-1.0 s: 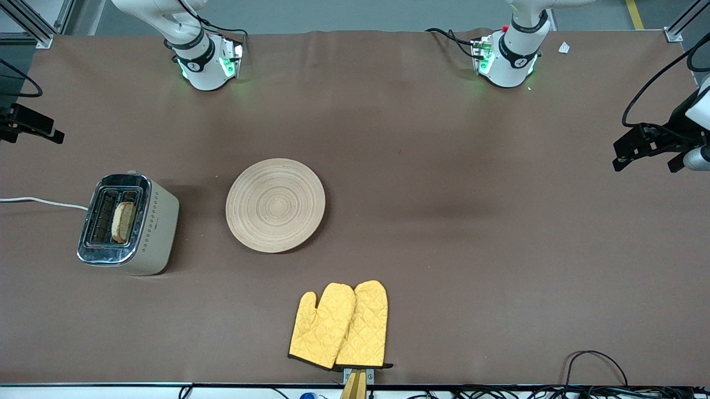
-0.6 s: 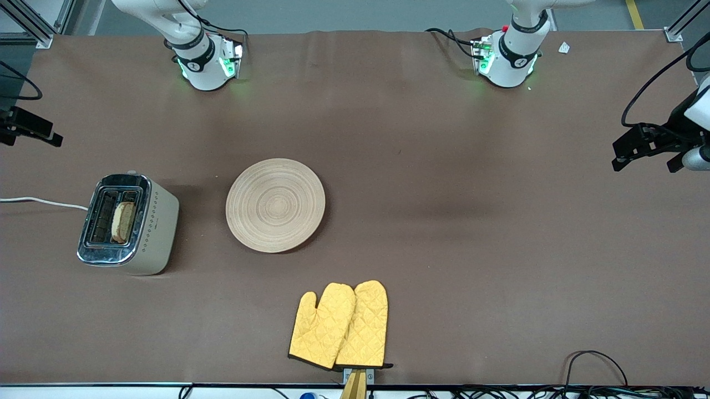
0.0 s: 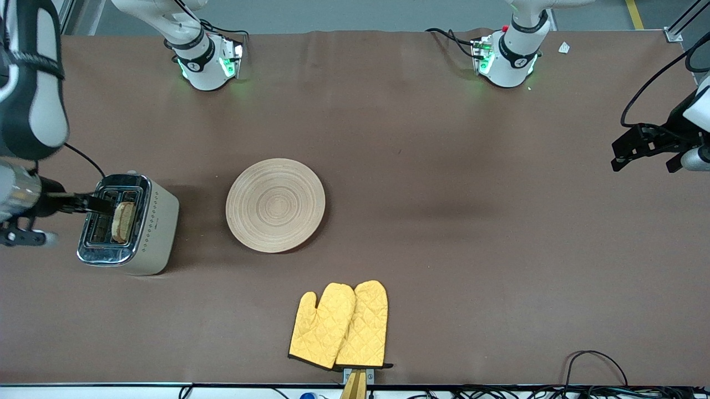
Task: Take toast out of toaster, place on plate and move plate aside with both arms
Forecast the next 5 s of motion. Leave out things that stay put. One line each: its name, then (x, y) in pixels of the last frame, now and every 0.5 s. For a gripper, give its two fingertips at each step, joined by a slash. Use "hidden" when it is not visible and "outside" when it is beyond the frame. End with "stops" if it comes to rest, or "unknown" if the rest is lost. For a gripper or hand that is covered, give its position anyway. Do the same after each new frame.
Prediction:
slice of toast: (124, 222) (124, 222) (121, 220) (103, 213) (182, 208) (264, 222) (271, 214) (277, 207) (260, 209) stops
robot's left gripper: (616, 167)/(666, 169) (607, 165)/(657, 167) (603, 164)/(652, 166) (602, 165)/(651, 167) (598, 164)/(646, 166) (513, 184)/(544, 188) (422, 216)/(443, 214) (360, 217)/(381, 217) (330, 218)/(350, 217) (309, 209)/(329, 211) (309, 207)/(314, 208)
robot's right gripper: (72, 209)/(109, 211) (97, 217)/(130, 219) (118, 217)/(130, 218) (92, 208)/(96, 208) (166, 196)/(170, 196) (260, 214)/(263, 214) (263, 206)/(266, 207) (273, 200)/(276, 200) (235, 205)/(245, 204) (190, 196)/(218, 196) (76, 191)/(116, 194)

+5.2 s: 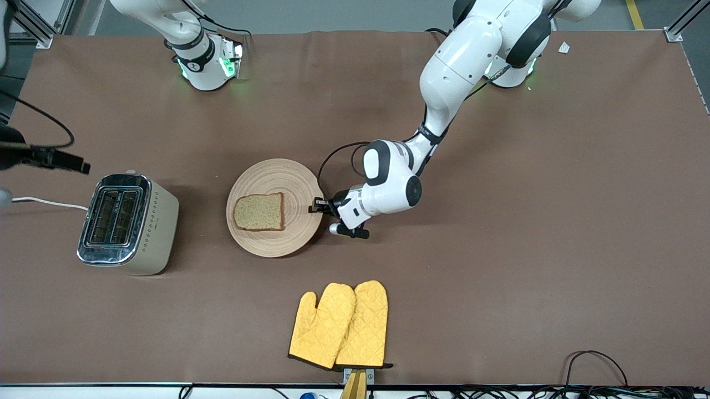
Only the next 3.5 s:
slice of toast: (259, 212) (325, 221) (392, 231) (467, 228) (491, 232) stops
round wooden plate: (275, 207) (344, 218) (413, 228) (488, 226) (511, 229) stops
robot's left gripper: (309, 210)/(312, 211) (345, 224)/(348, 225) (451, 241)/(453, 242) (536, 238)/(537, 240) (545, 239)/(545, 240) (553, 238)/(556, 245) (557, 240)/(584, 262) (564, 175)/(618, 190)
robot's right gripper: (45, 163)/(86, 169) (35, 144)/(76, 150) stops

